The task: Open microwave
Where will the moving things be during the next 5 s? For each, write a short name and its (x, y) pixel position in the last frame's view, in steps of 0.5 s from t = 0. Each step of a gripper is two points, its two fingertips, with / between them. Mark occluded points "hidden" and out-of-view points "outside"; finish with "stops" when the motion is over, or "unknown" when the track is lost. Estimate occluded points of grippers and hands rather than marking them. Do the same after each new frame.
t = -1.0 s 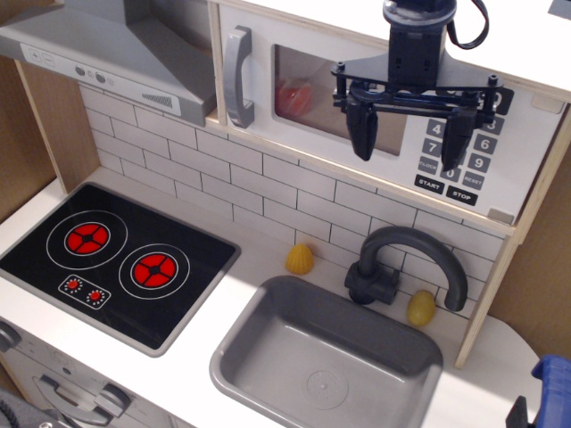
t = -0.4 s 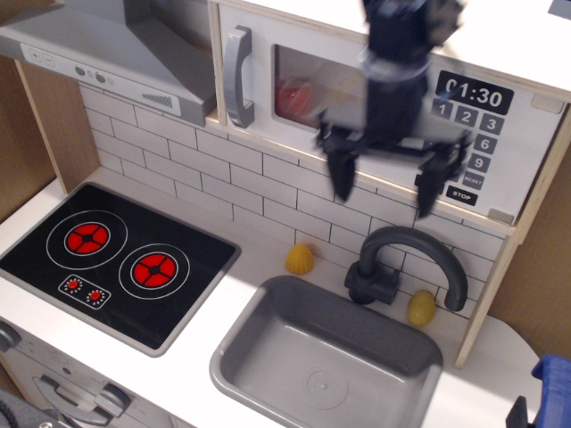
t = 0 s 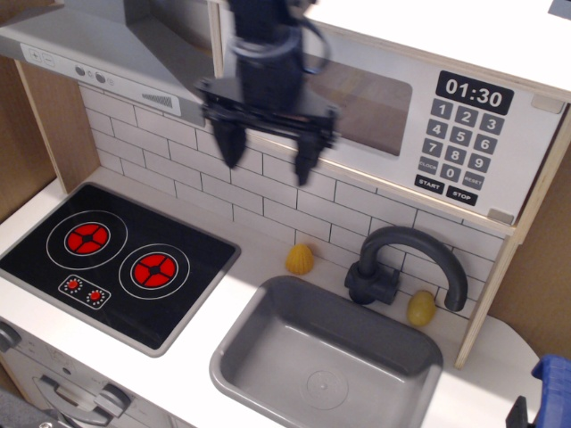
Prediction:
white microwave door: (371, 114) (371, 114) (371, 114) (371, 115) (369, 117) (362, 135) (360, 139) (360, 139) (360, 139) (360, 184) (396, 247)
black two-finger gripper: (232, 168)/(302, 185) (175, 116)/(238, 134) (195, 96)/(250, 116) (213, 100)/(254, 117) (212, 109)/(235, 119) (183, 144)/(222, 163) (49, 152)/(104, 169) (94, 131)/(156, 146) (138, 110)/(207, 122) (199, 173)/(264, 191) (271, 236)/(350, 251)

